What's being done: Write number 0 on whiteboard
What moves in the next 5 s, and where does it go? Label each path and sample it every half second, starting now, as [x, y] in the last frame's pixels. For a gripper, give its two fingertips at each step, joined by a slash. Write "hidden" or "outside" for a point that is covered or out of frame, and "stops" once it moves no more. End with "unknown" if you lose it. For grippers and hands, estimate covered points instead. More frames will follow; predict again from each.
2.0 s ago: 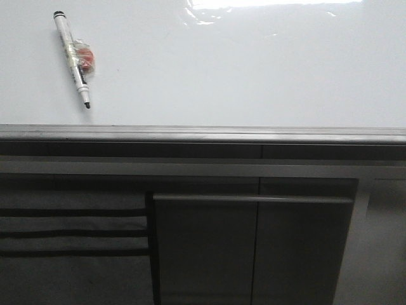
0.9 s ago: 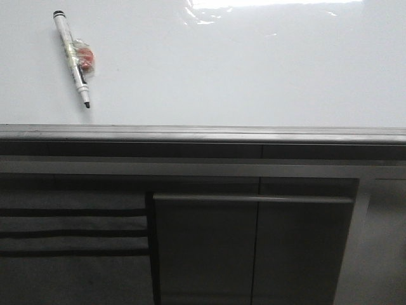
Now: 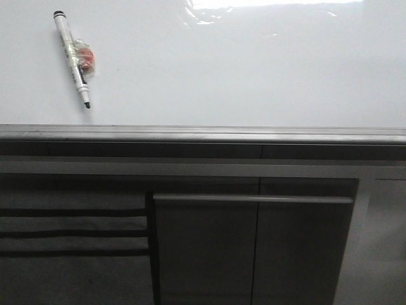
white marker with taped red magnet: [72, 59] [72, 59] [72, 59] [72, 59] [76, 60] [60, 49] [48, 49] [88, 50] [164, 50] [173, 51] [208, 41]
robot's left gripper: outside outside outside [53, 77]/[81, 73] [68, 79]/[90, 78] [63, 84]/[69, 85] outside/[4, 56] [71, 149]/[70, 158] [142, 95]/[143, 102] [147, 90]/[148, 97] [143, 93]/[144, 100]
robot's right gripper: outside outside outside outside outside outside outside [349, 43]/[345, 36] [203, 41]/[202, 26] [193, 28]/[193, 17] [197, 26]/[196, 21]

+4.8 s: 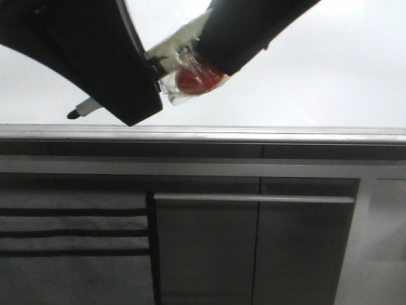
white marker with taped red magnet: [174, 51] [260, 26] [346, 1] [314, 25] [285, 39] [263, 37] [241, 35] [225, 33] [217, 29] [208, 22] [193, 23]
robot's left gripper: [145, 93]/[146, 100] [146, 84]/[149, 98] outside outside outside outside outside outside [120, 42]/[121, 65] [169, 62]/[176, 87] [173, 67]/[175, 73]
robot's right gripper: [196, 27]/[195, 21] [206, 7]/[205, 3] outside [357, 22]/[363, 26] [272, 19]/[279, 21] [247, 71]/[254, 72] [253, 40]/[260, 42] outside [233, 2]/outside outside outside

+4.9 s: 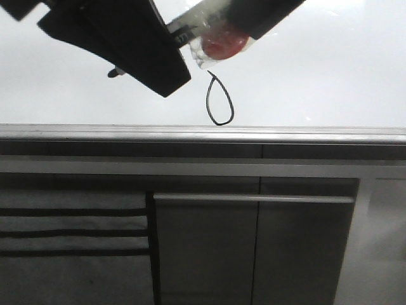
white marker with taped red magnet: [207, 21] [137, 31] [68, 42] [67, 44] [66, 46] stops
robot's left gripper: [173, 65]/[176, 73] [117, 39]/[123, 41] [66, 71]/[73, 71] [56, 65]/[78, 65] outside outside outside outside stops

